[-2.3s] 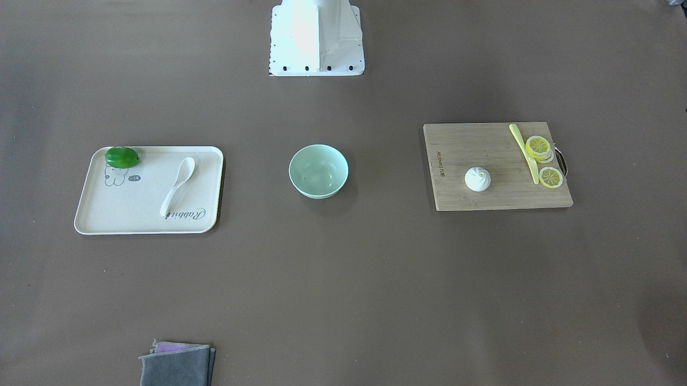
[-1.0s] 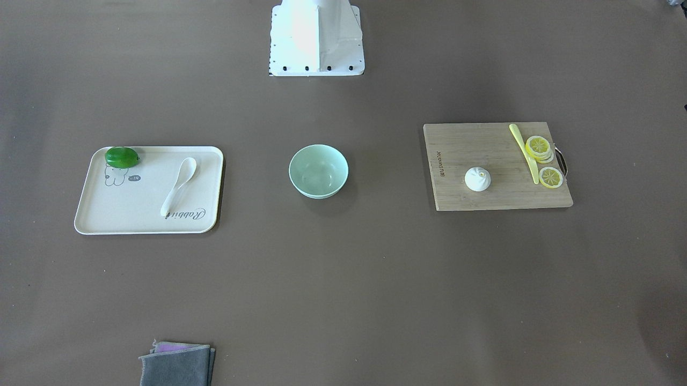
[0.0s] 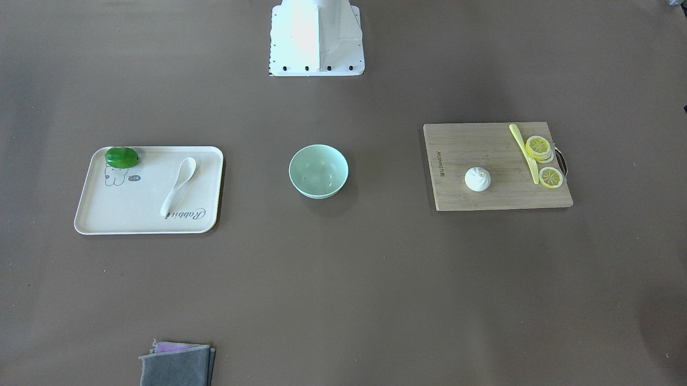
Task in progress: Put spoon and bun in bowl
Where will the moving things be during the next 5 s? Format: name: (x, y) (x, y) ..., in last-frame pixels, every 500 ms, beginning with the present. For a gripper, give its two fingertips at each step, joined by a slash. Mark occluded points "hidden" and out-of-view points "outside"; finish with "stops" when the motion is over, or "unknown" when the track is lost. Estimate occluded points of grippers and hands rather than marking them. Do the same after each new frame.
white ceramic spoon: (179, 186) (179, 186) (179, 186) (179, 186) (179, 186) (179, 186) (179, 186) (189, 184) (210, 181) (232, 178) (264, 179)
robot's left gripper: outside outside outside outside/(686, 107) outside/(686, 112) outside outside outside outside outside/(672, 119) (655, 135)/(622, 130)
robot's right gripper: outside outside outside (23, 162)/outside (135, 179)/(102, 177) (182, 184)/(151, 180) (190, 189)/(164, 185) (186, 192)/(169, 189) (186, 189)/(180, 188) (232, 186)/(226, 185) (291, 178)/(285, 176)

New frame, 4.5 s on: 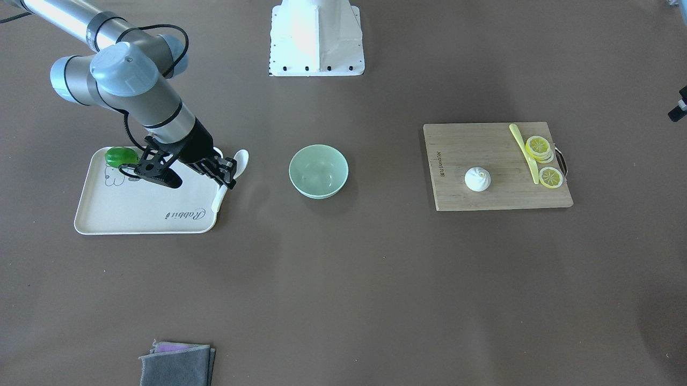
white ceramic spoon: (232, 178) (264, 179) (296, 180) (310, 180) stops
white steamed bun: (478, 179) (478, 179) (478, 179) (478, 179) (478, 179) (454, 179) (417, 180) (385, 178) (355, 175) (324, 173) (324, 173)
robot's left gripper: outside/(672, 119) (655, 135)/(622, 130) (624, 144)/(591, 141) (551, 161)/(518, 159) (498, 171)/(469, 168) (482, 178)/(466, 176) (440, 181)/(435, 180) (352, 159)/(348, 158) (342, 151)/(324, 147) (428, 162)/(392, 153) (593, 167)/(556, 153)
robot's right gripper: (232, 186)/(226, 185) (291, 178)/(285, 176) (311, 176)/(292, 170) (296, 177)/(264, 166) (255, 175)/(222, 165) (246, 173)/(214, 164) (208, 172)/(175, 162) (164, 173)/(130, 163) (146, 170)/(113, 160) (83, 163)/(47, 156) outside

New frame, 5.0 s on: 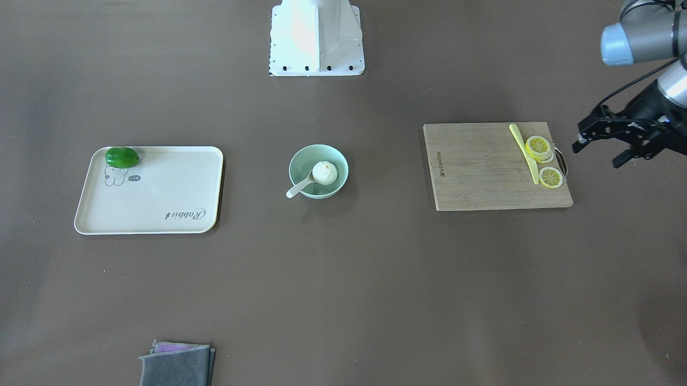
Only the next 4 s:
robot's left gripper: (607, 166)/(569, 152) outside/(665, 143) outside/(674, 141) outside/(673, 140) outside/(672, 139) outside/(671, 129) outside/(668, 116) outside/(683, 125) outside

